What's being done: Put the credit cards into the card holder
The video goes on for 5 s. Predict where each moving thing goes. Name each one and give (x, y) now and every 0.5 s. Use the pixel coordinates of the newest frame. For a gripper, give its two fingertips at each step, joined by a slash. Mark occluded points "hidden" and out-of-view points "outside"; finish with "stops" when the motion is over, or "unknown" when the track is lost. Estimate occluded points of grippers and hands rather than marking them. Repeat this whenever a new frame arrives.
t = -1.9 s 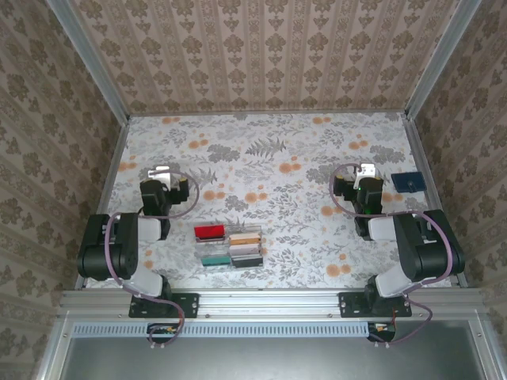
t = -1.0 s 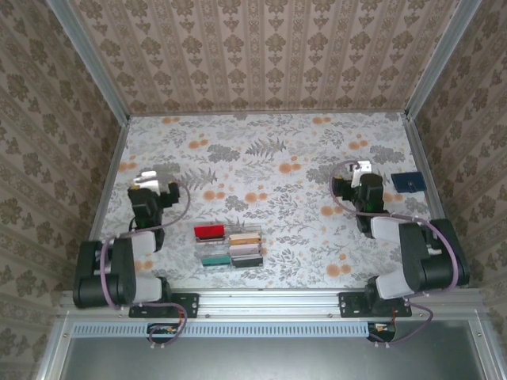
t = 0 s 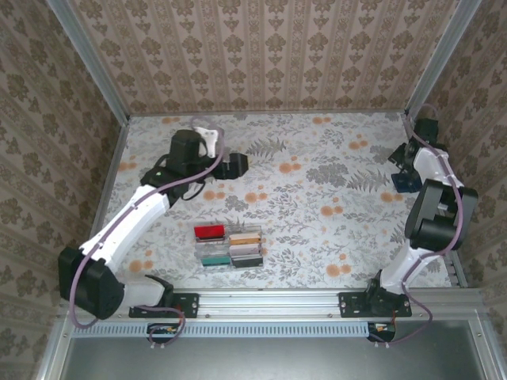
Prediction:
navy blue card holder wallet: (408, 182) (392, 187) (357, 200) (330, 211) (323, 217) (320, 226) (321, 226) (319, 226) stops
robot's left gripper: (221, 159)/(246, 161) (239, 160)/(264, 165) (250, 161)/(275, 166) (281, 179)/(298, 181) (295, 192)/(312, 191) (300, 206)/(315, 205) (302, 225)/(317, 223) (308, 224)/(320, 222) (300, 225)/(315, 222) (305, 228)/(314, 225) (310, 221)/(311, 221)
robot's right gripper: (396, 160)/(408, 170) (395, 168)/(403, 174) (331, 196)/(341, 199) (338, 196)/(345, 200) (329, 213)/(334, 215) (327, 217)/(333, 220) (330, 224)/(335, 227) (328, 227)/(332, 230) stops

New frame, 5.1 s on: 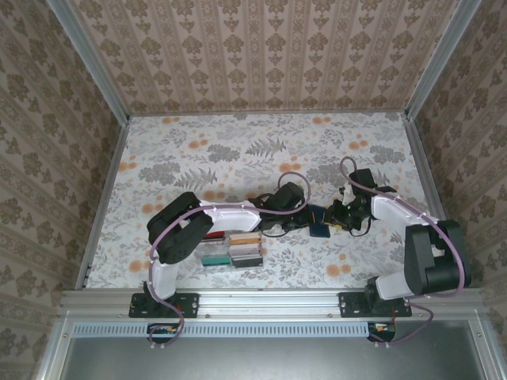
navy blue card holder wallet: (319, 221) (318, 222) (314, 221) (311, 221) stops
clear tray of colored cards: (229, 245) (229, 245) (229, 245) (229, 245) (229, 245) (229, 245) (229, 245) (229, 245) (229, 245) (233, 237) (242, 215)
black credit card: (247, 262) (247, 262) (247, 262) (247, 262) (247, 262) (247, 262) (247, 262) (247, 262) (247, 262) (250, 254) (256, 234)
robot's left gripper: (310, 221)/(311, 220) (309, 221)/(309, 221) (306, 220)/(306, 220) (301, 219)/(301, 219) (299, 224)/(300, 224) (289, 220)/(300, 219) (237, 192)/(254, 189) (174, 211)/(192, 201) (173, 215)/(189, 204) stops
robot's right gripper: (325, 222)/(331, 225) (316, 220)/(325, 223) (318, 220)/(320, 220) (331, 217)/(332, 218) (332, 222)/(337, 222) (333, 205)/(344, 206) (286, 199)/(294, 196) (244, 226)/(247, 217) (245, 230)/(247, 222) (247, 229)/(247, 226) (250, 220)/(250, 220)

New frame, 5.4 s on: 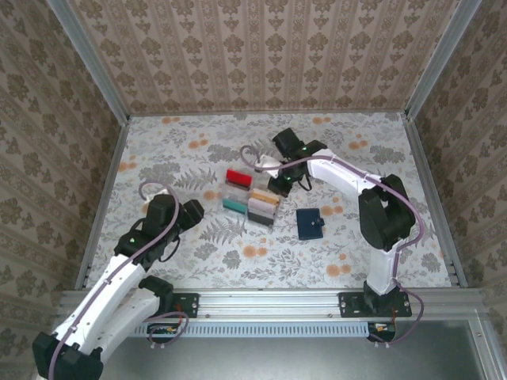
navy blue card holder wallet: (310, 224) (310, 224) (310, 224) (310, 224) (294, 228) (279, 232) stops
clear tray of colored cards: (250, 198) (274, 174) (278, 170) stops
black credit card: (261, 218) (277, 195) (280, 192) (280, 192) (280, 192) (280, 192) (280, 192) (280, 192) (280, 192) hidden hidden
robot's left gripper: (179, 216)/(196, 207) (200, 211)/(217, 204) (222, 207)/(240, 203) (225, 208)/(243, 203) (226, 208)/(244, 203) (226, 208)/(245, 203) (218, 201)/(239, 194) (203, 202)/(226, 192) (202, 205)/(224, 194) stops
robot's right gripper: (271, 189)/(271, 189) (299, 170)/(299, 170) (306, 162)/(317, 158) (317, 208)/(329, 210) (306, 224)/(314, 225) (291, 219)/(301, 220) (282, 191)/(291, 188) (277, 191)/(285, 185) stops

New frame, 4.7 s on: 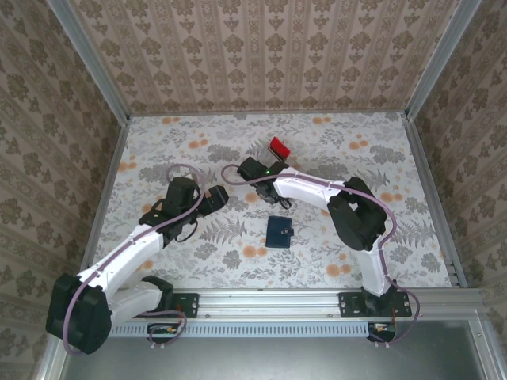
black credit card: hidden hidden hidden hidden hidden hidden (277, 185) (273, 185) (267, 177) (265, 176) (277, 206)
robot's left gripper: (200, 205)/(223, 194) (200, 206)/(222, 195) (200, 206)/(222, 194) (201, 206)/(223, 195) (201, 206)/(223, 195) (201, 207)/(223, 195) (213, 204)/(232, 193) (245, 188)/(256, 178) (263, 178)/(265, 173) (264, 173)/(264, 173) (251, 191)/(260, 181)
robot's right gripper: (278, 191)/(284, 183) (279, 191)/(285, 184) (281, 190)/(286, 184) (282, 187)/(286, 182) (283, 186)/(285, 184) (284, 185)/(284, 184) (287, 176)/(287, 176) (280, 183)/(280, 183) (274, 175)/(274, 175) (269, 174)/(271, 177) (283, 187)/(283, 187)

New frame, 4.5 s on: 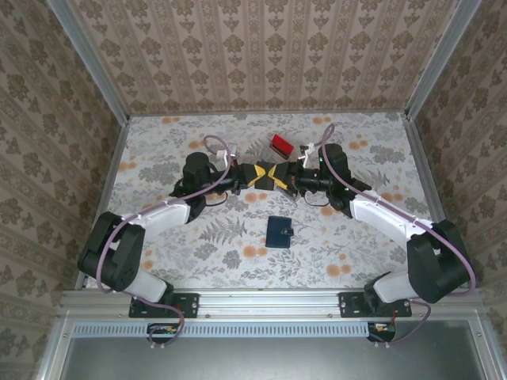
navy blue card holder wallet: (279, 232) (279, 232) (279, 232) (279, 232) (280, 232) (280, 231) (279, 229) (278, 228) (279, 226) (278, 224) (272, 221)
black credit card: (265, 176) (277, 206) (286, 226) (288, 231) (302, 232) (307, 233) (307, 233) (307, 233) (308, 232) (309, 231) (307, 224)
robot's left gripper: (264, 173)/(264, 173) (250, 192)/(259, 182) (233, 212)/(251, 207) (237, 219)/(256, 216) (247, 216)/(267, 214) (261, 217)/(285, 221) (263, 220)/(289, 227) (265, 223)/(291, 230) (263, 218)/(287, 225) (265, 218)/(273, 220) (259, 217)/(259, 216)
robot's right gripper: (269, 174)/(271, 177) (283, 188)/(283, 188) (288, 227)/(288, 227) (289, 226)/(289, 227) (307, 228)/(307, 228) (309, 230)/(309, 230) (312, 230)/(312, 230) (312, 230)/(312, 230) (313, 230)/(313, 230) (314, 229)/(314, 229) (312, 223)/(312, 223)

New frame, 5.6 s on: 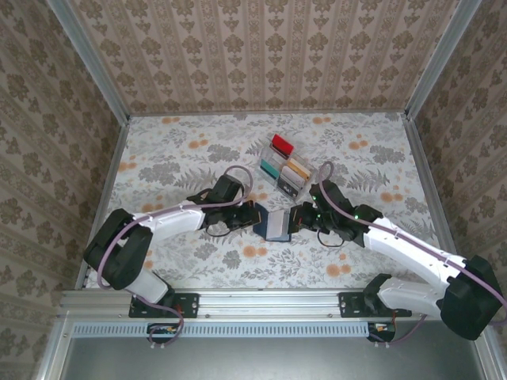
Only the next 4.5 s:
black credit card: (294, 220) (295, 226) (289, 225) (284, 222) (277, 214) (277, 214) (279, 221) (279, 227) stops
robot's left gripper: (258, 221)/(259, 221) (260, 224)/(260, 224) (259, 226)/(259, 226) (260, 227)/(260, 227) (260, 228)/(261, 228) (259, 228)/(261, 227) (256, 229)/(261, 227) (243, 219)/(262, 215) (250, 220)/(268, 217) (254, 219)/(270, 217)
robot's right gripper: (297, 217)/(297, 217) (298, 223)/(298, 223) (291, 222)/(291, 222) (287, 218)/(288, 218) (276, 216)/(276, 216) (282, 204)/(282, 205) (283, 224)/(283, 224) stops

